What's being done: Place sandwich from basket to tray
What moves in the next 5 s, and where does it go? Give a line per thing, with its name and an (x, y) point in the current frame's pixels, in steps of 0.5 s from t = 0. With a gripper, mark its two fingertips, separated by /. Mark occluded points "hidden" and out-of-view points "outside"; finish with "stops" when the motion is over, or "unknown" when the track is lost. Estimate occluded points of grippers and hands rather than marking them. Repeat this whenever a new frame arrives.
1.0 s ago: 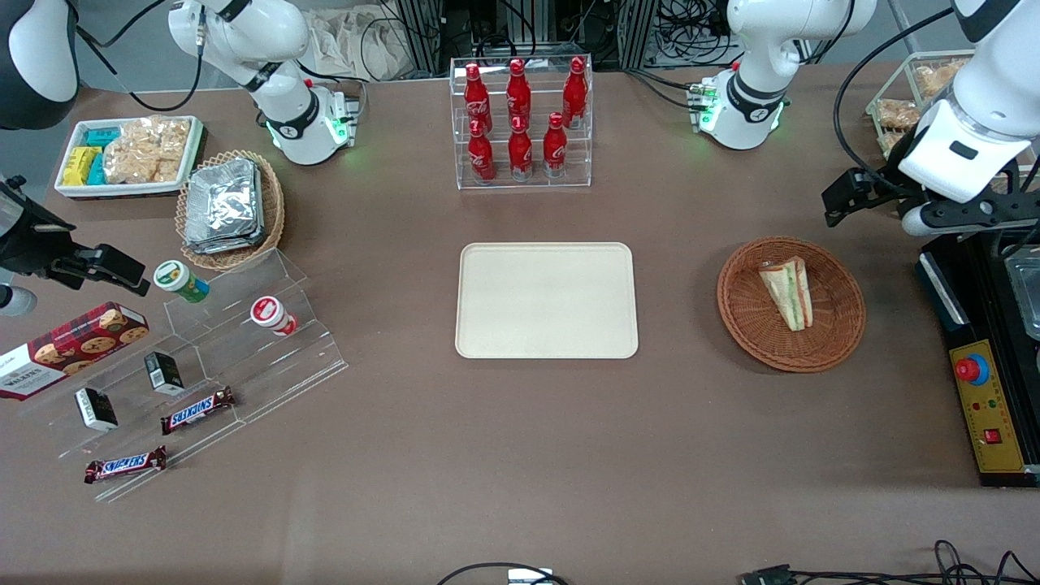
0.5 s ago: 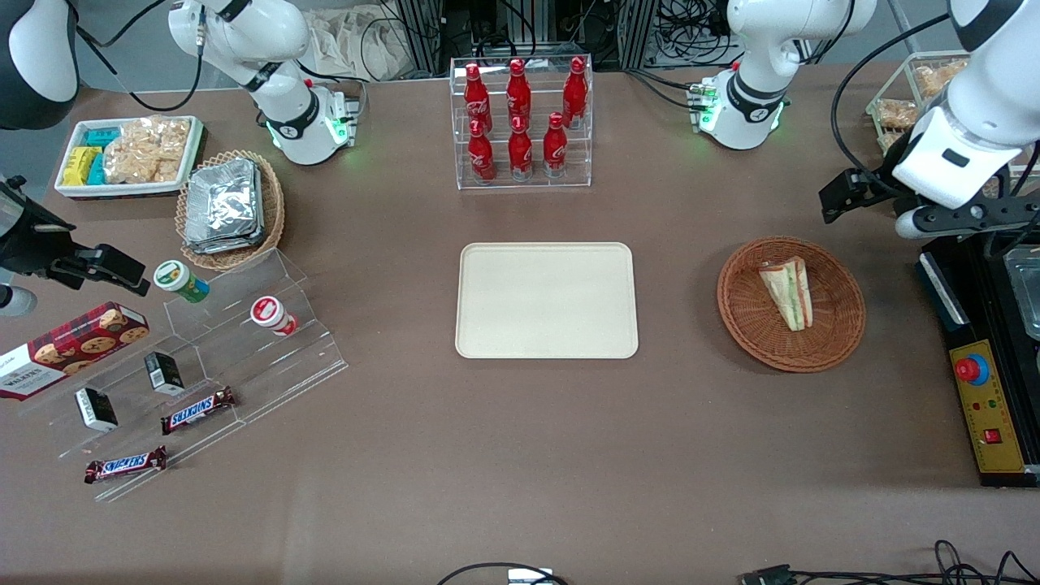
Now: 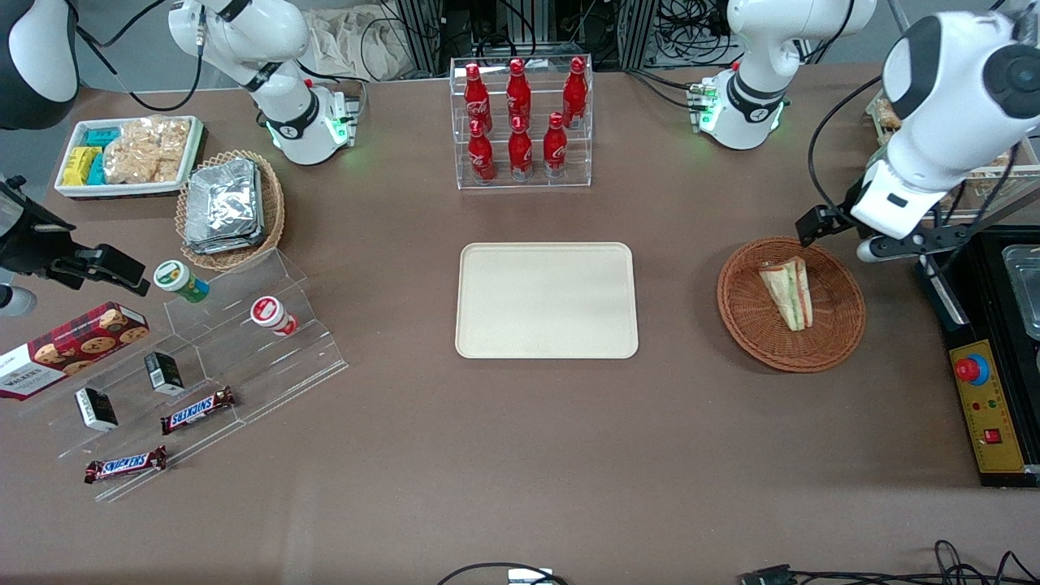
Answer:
wrapped triangular sandwich: (788, 292) (788, 292) (788, 292) (788, 292) (802, 290) (844, 264) (848, 220) (688, 223) (627, 250) (615, 286) (611, 299)
gripper: (804, 243)/(858, 234) (773, 265)/(817, 257) (773, 276)/(816, 268) (777, 283)/(813, 277) (791, 285)/(804, 283) (856, 244)/(867, 242) (852, 199)/(866, 199) (657, 190)/(667, 189) (619, 226)/(627, 225) (613, 267)/(621, 267) (610, 284)/(617, 285)

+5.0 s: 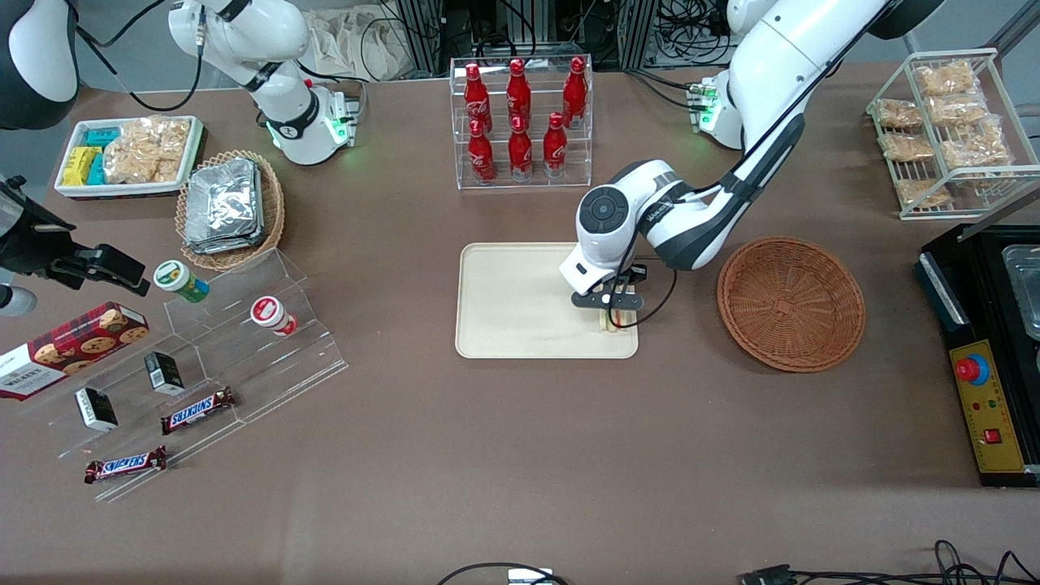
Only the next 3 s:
gripper: (610, 284)/(617, 285) (601, 285)/(623, 285) (590, 282)/(636, 279) (636, 228)/(696, 217) (826, 218)/(893, 211) (850, 209)/(917, 201) (863, 210)/(929, 200)

